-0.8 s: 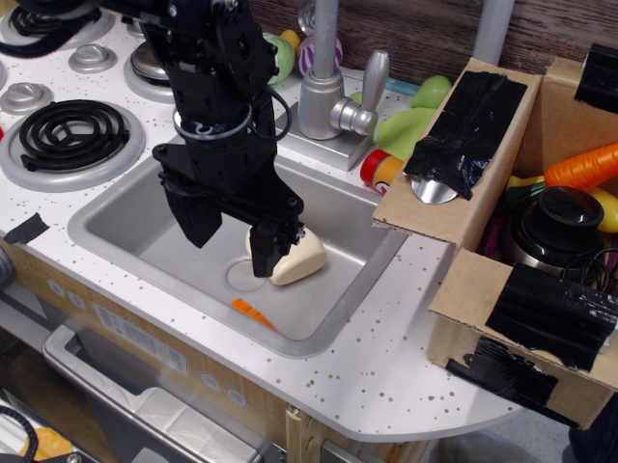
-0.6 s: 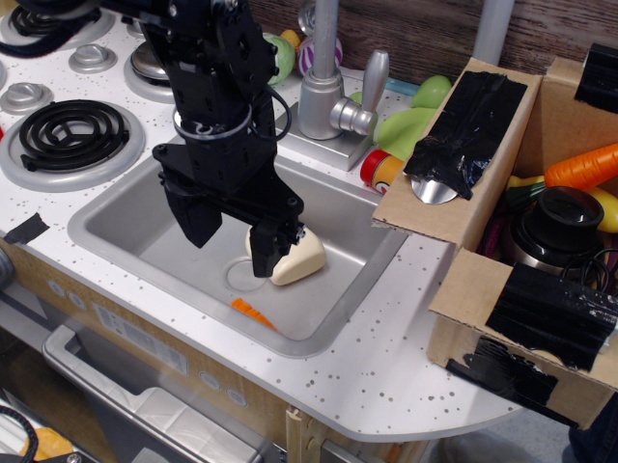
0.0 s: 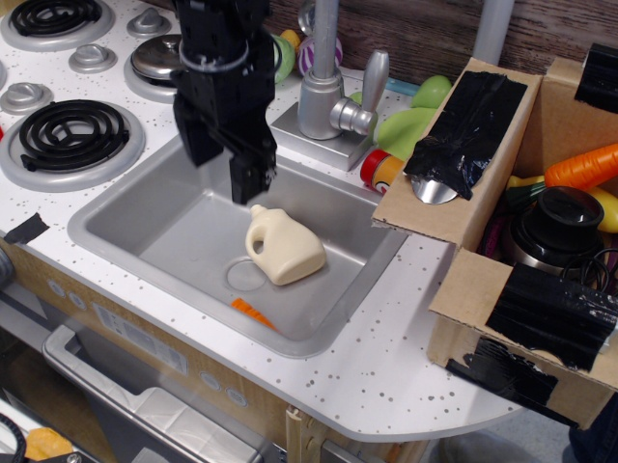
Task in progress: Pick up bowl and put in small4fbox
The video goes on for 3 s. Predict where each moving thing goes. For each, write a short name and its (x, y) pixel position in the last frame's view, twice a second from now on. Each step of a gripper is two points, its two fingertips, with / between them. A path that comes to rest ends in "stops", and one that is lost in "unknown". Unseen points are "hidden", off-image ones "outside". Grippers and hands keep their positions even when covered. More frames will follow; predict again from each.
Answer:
light blue bowl: hidden (212, 113) (212, 113) (212, 116) (210, 132) (231, 131) (345, 146)
black robot gripper: (200, 164)/(241, 203) (214, 133)/(239, 175) (217, 125)/(239, 166) (220, 123)/(238, 160) (218, 148)/(229, 167) (252, 148)/(262, 160) (389, 156)/(405, 167)

